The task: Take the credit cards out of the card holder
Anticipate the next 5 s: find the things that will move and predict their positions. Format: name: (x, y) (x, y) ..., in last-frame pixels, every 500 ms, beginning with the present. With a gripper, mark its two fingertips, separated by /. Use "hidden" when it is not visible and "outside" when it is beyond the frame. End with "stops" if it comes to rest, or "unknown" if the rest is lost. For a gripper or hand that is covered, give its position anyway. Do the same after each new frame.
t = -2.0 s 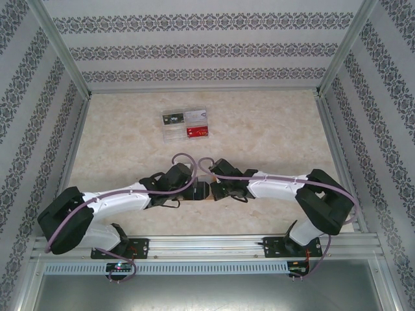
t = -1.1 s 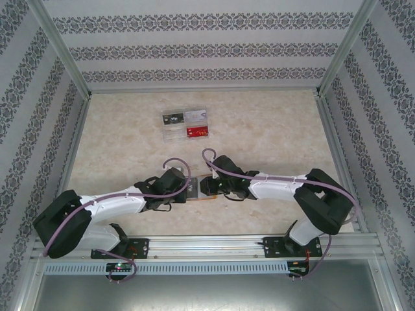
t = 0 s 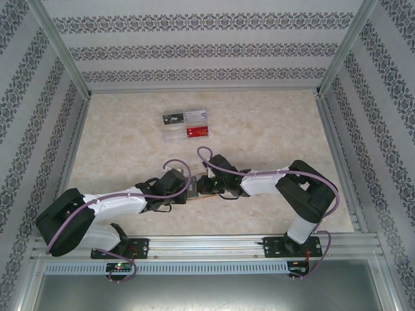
black VIP card: (192, 187) (194, 186) (197, 186) (200, 184) (210, 180) (196, 154) (187, 136) hidden hidden hidden hidden
robot's left gripper: (185, 189)/(186, 189) (185, 189)/(185, 189) (185, 189)/(185, 189) (185, 189)/(185, 189) (182, 187)/(185, 187) (155, 177)/(175, 175) (137, 185)/(158, 182) (137, 188)/(158, 185) stops
robot's right gripper: (195, 187)/(195, 187) (202, 186)/(202, 186) (199, 186)/(201, 187) (208, 185)/(208, 185) (215, 180)/(215, 180) (202, 156)/(203, 155) (185, 130)/(185, 129) (178, 122)/(178, 121) (175, 117)/(175, 116) (175, 119)/(175, 117) (176, 112)/(177, 107)

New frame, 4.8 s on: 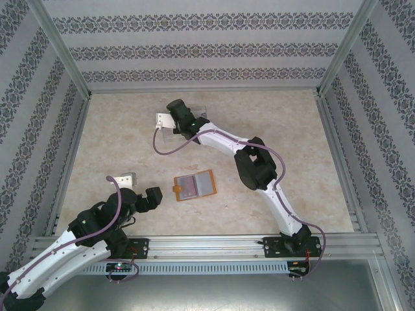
robot's left gripper: (137, 189)/(158, 185) (137, 189)/(158, 186) (144, 190)/(165, 188) (166, 190)/(182, 188) (177, 190)/(188, 188) (182, 188)/(192, 186) (184, 188)/(194, 186) (189, 186)/(200, 184) (194, 183)/(205, 182) (205, 180)/(213, 180) (184, 185)/(186, 185)
robot's right gripper: (176, 115)/(176, 112) (177, 112)/(179, 107) (193, 116)/(198, 112) (216, 163)/(219, 162) (210, 183)/(211, 183) (211, 183)/(212, 182) (210, 183)/(211, 183) (210, 183)/(211, 183) (210, 183)/(211, 182) (212, 178)/(213, 178) (205, 179)/(208, 179)

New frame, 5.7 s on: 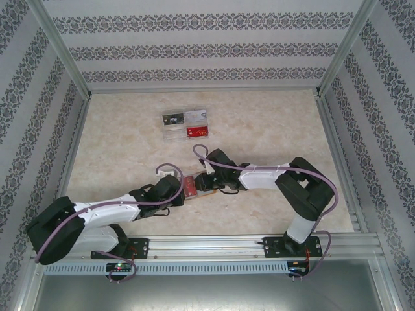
orange card holder: (195, 186) (195, 185) (195, 185) (195, 184) (195, 184) (195, 184) (198, 182) (208, 179) stops
red VIP card: (189, 187) (189, 187) (190, 186) (191, 186) (191, 185) (191, 185) (194, 183) (204, 179) (204, 180) (206, 180) (211, 180)
robot's left gripper: (182, 190)/(184, 190) (183, 190)/(185, 190) (183, 190)/(185, 190) (183, 190)/(184, 190) (183, 191)/(183, 191) (183, 191)/(183, 191) (182, 191)/(183, 191) (182, 190)/(183, 190) (196, 179)/(196, 179) (198, 185)/(198, 185) (198, 184)/(198, 184)
robot's right gripper: (194, 184)/(197, 184) (192, 185)/(194, 185) (191, 185)/(193, 185) (196, 183)/(196, 183) (194, 184)/(196, 184) (193, 184)/(194, 184) (202, 179)/(202, 179) (209, 177)/(209, 177) (209, 179)/(209, 179) (209, 179)/(209, 179) (216, 179)/(217, 179)

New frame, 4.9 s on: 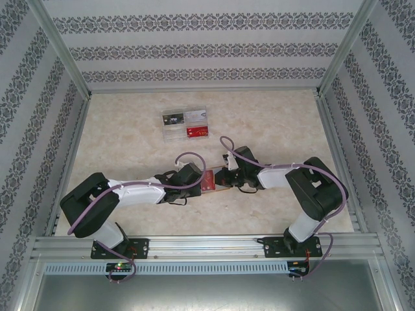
red VIP card: (207, 180) (217, 178) (220, 174) (220, 168) hidden hidden hidden hidden hidden hidden (197, 133)
robot's left gripper: (198, 184)/(198, 184) (198, 184)/(198, 184) (197, 183)/(197, 183) (173, 177)/(190, 175) (152, 184)/(172, 181) (145, 186)/(164, 183) (140, 188)/(160, 184) stops
robot's right gripper: (213, 179)/(214, 179) (222, 176)/(223, 176) (227, 174)/(227, 175) (219, 161)/(219, 161) (202, 150)/(202, 150) (195, 138)/(195, 137) (195, 134)/(195, 133) (197, 129)/(197, 129) (196, 130)/(196, 130) (198, 125)/(199, 121) (201, 122)/(203, 118)

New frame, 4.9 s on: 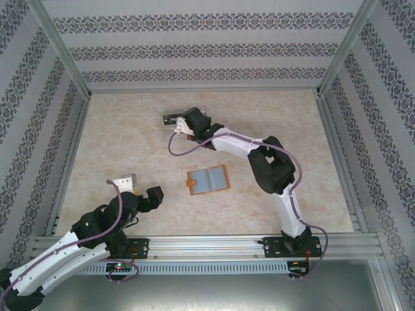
robot's left gripper: (139, 188)/(159, 184) (140, 189)/(161, 186) (157, 188)/(176, 186) (178, 187)/(192, 186) (191, 185)/(203, 184) (194, 184)/(205, 184) (198, 182)/(210, 181) (205, 181)/(217, 180) (213, 177)/(225, 176) (208, 174)/(220, 174) (189, 183)/(202, 182)
robot's right gripper: (199, 124)/(199, 120) (212, 112)/(212, 112) (222, 154)/(223, 153) (225, 177)/(225, 177) (223, 180)/(224, 180) (221, 180)/(222, 180) (221, 180)/(222, 180) (222, 181)/(223, 181) (230, 177)/(230, 177) (230, 178)/(230, 178) (224, 182)/(224, 182)

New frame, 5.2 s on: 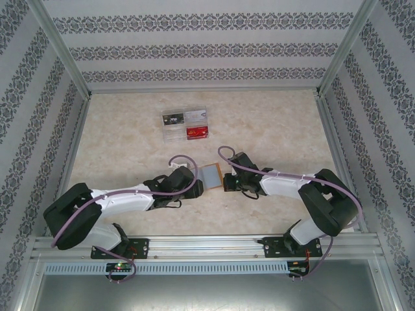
robot's left gripper: (188, 184)/(201, 182) (192, 183)/(205, 182) (194, 182)/(207, 180) (202, 180)/(215, 179) (212, 174)/(224, 173) (208, 164)/(221, 163) (190, 179)/(202, 177) (190, 181)/(202, 180) (198, 180)/(209, 178) (199, 177)/(214, 175) (210, 171)/(222, 170)

